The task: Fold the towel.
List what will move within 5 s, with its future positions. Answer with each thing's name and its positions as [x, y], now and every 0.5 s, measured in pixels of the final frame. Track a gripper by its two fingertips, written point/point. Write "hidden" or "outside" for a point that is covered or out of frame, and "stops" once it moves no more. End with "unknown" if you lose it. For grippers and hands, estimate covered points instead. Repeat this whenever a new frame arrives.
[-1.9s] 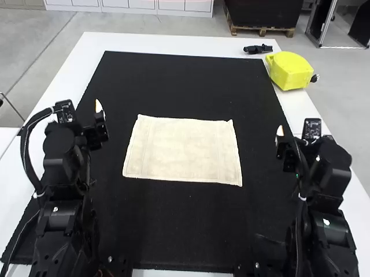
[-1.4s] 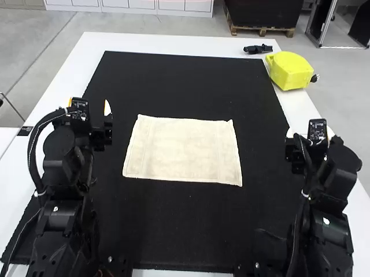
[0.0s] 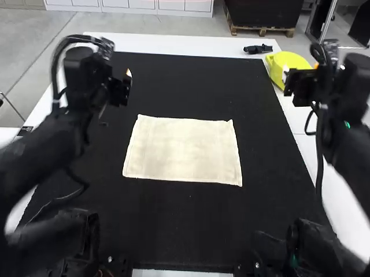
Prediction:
robot's left gripper: [99, 62]/[128, 72] [114, 83]/[137, 95] [124, 115]/[146, 122] [122, 121]/[143, 124] [126, 124]/[144, 126] [129, 127]/[144, 126] [131, 128]/[143, 127] [143, 128]/[143, 128] stops
robot's right gripper: [287, 65]/[317, 60] [244, 95]/[265, 84] [226, 125]/[244, 116] [222, 128]/[240, 122] [221, 128]/[239, 123] [223, 129]/[240, 125] [224, 129]/[240, 126] [243, 120]/[243, 120] [230, 119]/[246, 117] [223, 115]/[241, 110] [226, 126]/[236, 124]

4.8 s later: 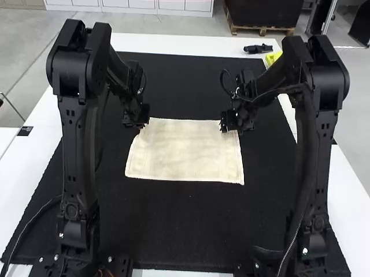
cream towel: [186, 151] [187, 148] [188, 146] [188, 141] [189, 149] [189, 159] [188, 161] stops
robot's left gripper: [143, 127]/[143, 127] [144, 127]/[144, 127] [142, 120]/[142, 120] [137, 111]/[137, 111] [135, 126]/[135, 126] [134, 144]/[134, 144] [130, 153]/[131, 153] [114, 144]/[137, 146] [115, 141]/[138, 143] stops
robot's right gripper: [222, 127]/[240, 123] [231, 126]/[231, 126] [235, 116]/[235, 116] [242, 110]/[242, 110] [244, 129]/[244, 129] [244, 151]/[245, 151] [244, 158]/[252, 155] [245, 151]/[263, 143] [243, 132]/[262, 123] [236, 152]/[255, 149] [233, 158]/[247, 153]

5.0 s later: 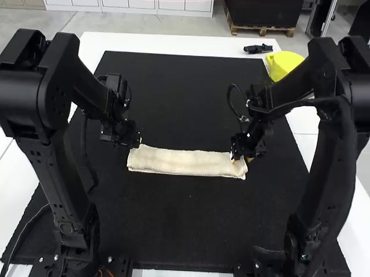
cream towel: [188, 162] [190, 162] [221, 158] [222, 155] [215, 153] [208, 153] [201, 155] [198, 155] [198, 151] [197, 150] [197, 153]
robot's left gripper: [115, 139]/[137, 140] [118, 135]/[140, 137] [119, 134]/[142, 136] [120, 132]/[142, 134] [120, 132]/[142, 134] [120, 132]/[142, 134] [119, 133]/[142, 135] [118, 137]/[141, 139] [119, 129]/[141, 131] [120, 123]/[142, 125] [120, 122]/[142, 124]
robot's right gripper: [233, 158]/[247, 153] [243, 155]/[243, 155] [270, 145]/[270, 145] [260, 123]/[260, 123] [226, 111]/[226, 111] [211, 122]/[211, 122] [188, 131]/[188, 131] [187, 137]/[187, 137] [197, 116]/[197, 116] [193, 116]/[193, 116] [190, 128]/[190, 128]

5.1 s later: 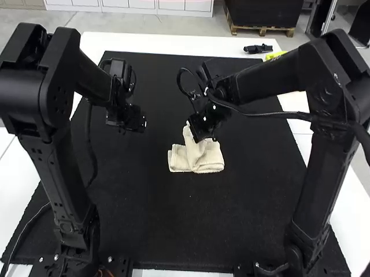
robot's right gripper: [192, 132]/[192, 132] [188, 132]/[188, 132] [171, 141]/[187, 126] [202, 118]/[207, 114] [192, 130]/[192, 130] [173, 108]/[173, 108] [171, 120]/[171, 120] [161, 151]/[161, 151] [168, 119]/[168, 119] [178, 140]/[178, 140] [174, 162]/[174, 162]

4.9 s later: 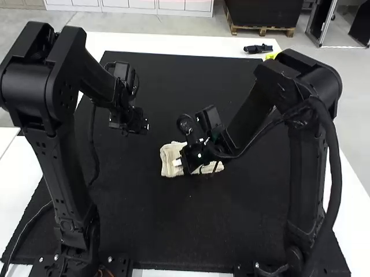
robot's left gripper: [123, 126]/[145, 127] [123, 124]/[145, 125] [121, 116]/[144, 117] [106, 96]/[130, 94] [90, 76]/[117, 71] [85, 85]/[114, 80] [84, 80]/[113, 76] [83, 83]/[113, 79] [72, 59]/[105, 57] [62, 49]/[98, 48] [58, 50]/[94, 48]
robot's right gripper: [174, 159]/[174, 159] [174, 158]/[174, 158] [194, 109]/[194, 109] [269, 55]/[269, 55] [297, 58]/[297, 58] [302, 63]/[302, 63] [297, 72]/[297, 72] [287, 78]/[287, 78] [294, 73]/[294, 73] [304, 65]/[304, 65] [311, 73]/[311, 73]

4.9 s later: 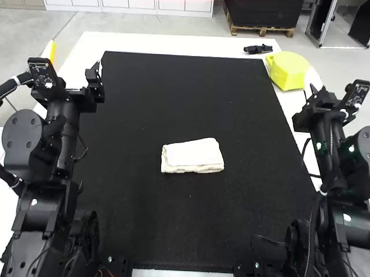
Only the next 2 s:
robot's left gripper: [56, 47]/[93, 45] [71, 74]/[104, 72] [76, 74]/[110, 75] [82, 84]/[115, 87] [81, 102]/[111, 97]
robot's right gripper: [313, 68]/[313, 68] [309, 78]/[314, 79] [298, 80]/[318, 82] [284, 95]/[315, 97] [278, 113]/[307, 115]

